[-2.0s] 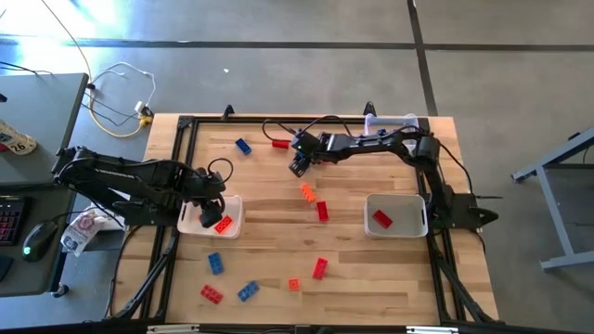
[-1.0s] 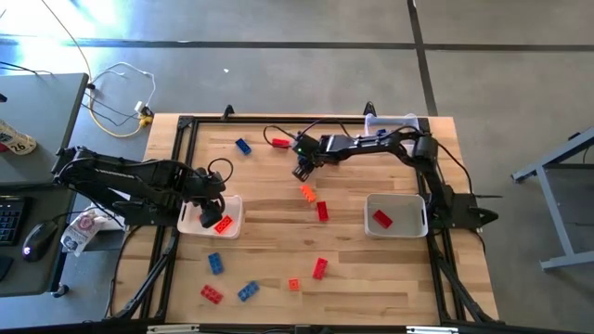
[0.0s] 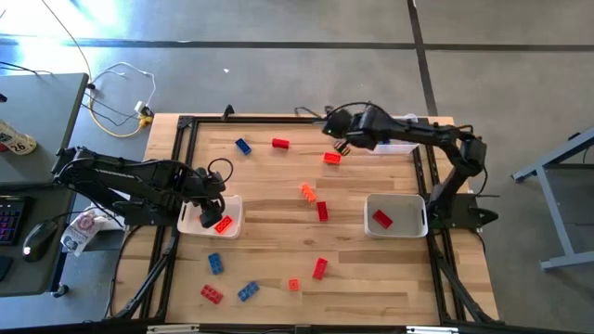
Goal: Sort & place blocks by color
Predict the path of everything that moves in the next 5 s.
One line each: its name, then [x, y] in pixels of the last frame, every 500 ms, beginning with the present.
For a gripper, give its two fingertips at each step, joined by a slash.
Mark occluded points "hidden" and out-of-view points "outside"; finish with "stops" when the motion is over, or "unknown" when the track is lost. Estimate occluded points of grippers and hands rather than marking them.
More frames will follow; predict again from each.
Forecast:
robot's left gripper: [218, 199]/[221, 209] [218, 199]/[221, 209] [217, 203]/[220, 213] [219, 217]/[221, 227] [217, 234]/[216, 244] [213, 253]/[209, 265] [213, 275]/[207, 287] [210, 289]/[204, 300] stops
robot's right gripper: [355, 129]/[359, 124] [381, 124]/[387, 120] [385, 130]/[391, 126] [383, 134]/[390, 129] [383, 133]/[392, 127] [377, 128]/[386, 122] [372, 128]/[382, 123] [369, 134]/[379, 128] [365, 138]/[375, 133] stops

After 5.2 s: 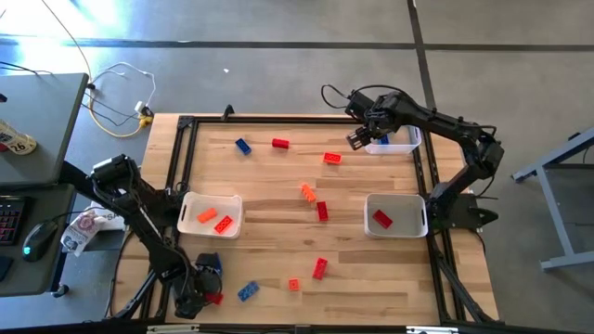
red block: [212, 297] [218, 294] [224, 290] [239, 269] [260, 242] [276, 225] [286, 216] [293, 207] [297, 198] [301, 188] hidden
robot's left gripper: [213, 288]/[208, 300] [216, 287]/[214, 293] [224, 289]/[222, 296] [238, 267]/[236, 274] [260, 237]/[259, 244] [279, 224]/[278, 230] [289, 217]/[287, 222] [291, 208]/[289, 213] [292, 196]/[290, 200] [293, 181]/[291, 188] [294, 175]/[293, 185]
robot's right gripper: [365, 138]/[375, 133] [362, 142]/[372, 136] [352, 158]/[360, 150] [333, 182]/[336, 171] [326, 199]/[323, 187] [314, 214]/[307, 202] [303, 220]/[295, 209] [295, 214]/[288, 201] [295, 200]/[292, 195] [297, 190]/[295, 185] [317, 184]/[316, 178]

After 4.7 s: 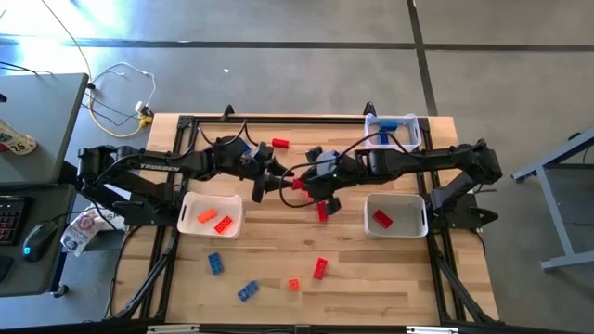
red block: [303, 185] hidden hidden hidden hidden [378, 227] stops
robot's left gripper: [294, 176]/[293, 185] [293, 171]/[293, 181] [288, 165]/[291, 175] [284, 161]/[289, 171] [283, 162]/[288, 172] [282, 164]/[286, 174] [281, 164]/[285, 174] [280, 164]/[284, 174] [277, 162]/[282, 173] stops
robot's right gripper: [303, 187]/[301, 181] [329, 182]/[328, 177] [356, 184]/[357, 179] [372, 187]/[374, 182] [386, 204]/[388, 200] [385, 216]/[388, 212] [385, 219]/[392, 212] [375, 209]/[383, 200] [355, 187]/[362, 176] [346, 164]/[352, 152] [340, 147]/[346, 135]

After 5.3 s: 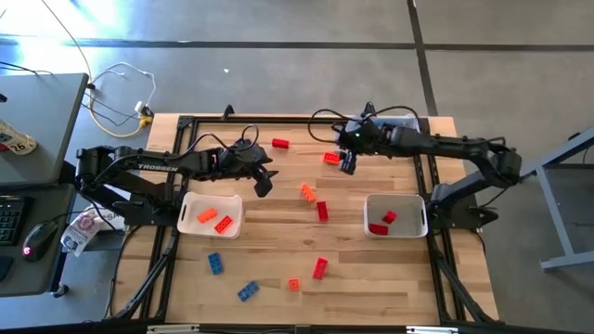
orange block: [332, 158] [332, 158] [331, 158] [330, 159] [326, 161] [316, 167] [300, 173] [292, 172] [291, 172] [287, 174] [265, 192]
robot's left gripper: [273, 161]/[278, 172] [273, 162]/[278, 172] [273, 161]/[278, 172] [273, 161]/[278, 172] [273, 163]/[278, 173] [279, 171]/[280, 183] [283, 171]/[285, 183] [288, 166]/[290, 179] [289, 167]/[290, 173] [285, 172]/[286, 176] [264, 188]/[265, 191]
robot's right gripper: [335, 152]/[339, 140] [332, 158]/[336, 147] [332, 163]/[335, 152] [333, 163]/[335, 155] [330, 167]/[330, 164] [319, 172]/[320, 169] [300, 180]/[300, 176] [293, 176]/[293, 172] [293, 176]/[292, 172] [294, 177]/[295, 169] [296, 179]/[297, 169]

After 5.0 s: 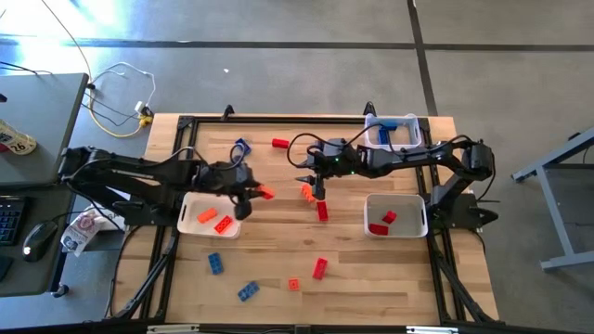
orange block: [265, 192] [235, 210] [222, 217] [224, 220] hidden hidden hidden hidden hidden [225, 221] [225, 221]
robot's left gripper: [264, 188]/[265, 191] [234, 204]/[235, 207] [220, 211]/[222, 216] [220, 211]/[224, 219] [221, 216]/[224, 224] [227, 227]/[227, 236] [225, 249]/[225, 259] [234, 253]/[237, 261] [243, 263]/[249, 272] [245, 280]/[252, 289] [245, 281]/[252, 290]
robot's right gripper: [296, 179]/[297, 169] [296, 179]/[297, 169] [296, 179]/[297, 169] [296, 179]/[297, 169] [297, 180]/[298, 170] [297, 188]/[298, 178] [297, 193]/[297, 183] [299, 200]/[298, 190] [303, 207]/[302, 197] [306, 210]/[306, 200] [307, 212]/[307, 202]

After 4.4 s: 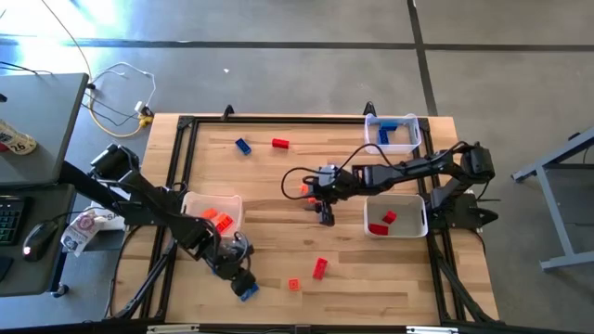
blue block: [248, 291] [248, 291] [248, 291] [248, 291] hidden hidden hidden [272, 259] [290, 229] [300, 214] [303, 206]
robot's left gripper: [247, 278]/[253, 287] [245, 282]/[252, 291] [244, 286]/[251, 295] [243, 287]/[250, 296] [244, 291]/[251, 300] [244, 288]/[250, 297] [251, 283]/[253, 286] [271, 257]/[273, 261] [290, 230]/[291, 234] [301, 215]/[303, 219] [302, 205]/[304, 210]
robot's right gripper: [306, 209]/[305, 199] [307, 212]/[306, 202] [308, 213]/[307, 203] [308, 213]/[307, 203] [308, 213]/[307, 203] [308, 213]/[308, 203] [306, 213]/[305, 203] [306, 224]/[303, 214] [306, 225]/[302, 216] [305, 224]/[301, 214] [303, 214]/[302, 210]

